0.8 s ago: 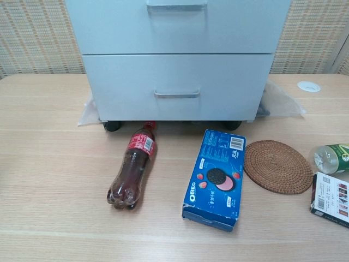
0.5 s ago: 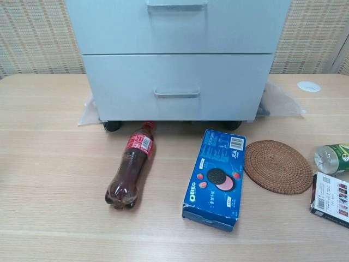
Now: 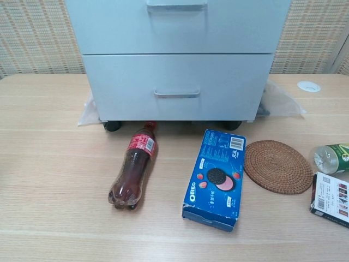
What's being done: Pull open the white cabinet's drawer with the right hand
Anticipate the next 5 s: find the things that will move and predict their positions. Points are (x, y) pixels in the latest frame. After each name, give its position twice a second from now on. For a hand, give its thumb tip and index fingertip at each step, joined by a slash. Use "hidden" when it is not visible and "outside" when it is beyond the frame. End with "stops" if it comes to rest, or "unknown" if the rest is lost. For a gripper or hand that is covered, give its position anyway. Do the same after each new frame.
white cabinet drawer: (178, 26) (178, 26) (178, 26) (178, 26) (178, 26) (178, 26) (178, 28) (178, 30) (178, 33) (178, 36) (179, 39)
five-fingered robot hand: outside (302, 27)/(266, 5) (267, 19)/(232, 2) (228, 15)/(197, 0) (212, 17)/(184, 2) (208, 23)/(182, 5) (212, 29)/(185, 9) (217, 32)/(186, 11) (219, 37)/(186, 15) (220, 41)/(184, 20) (225, 40)/(181, 18)

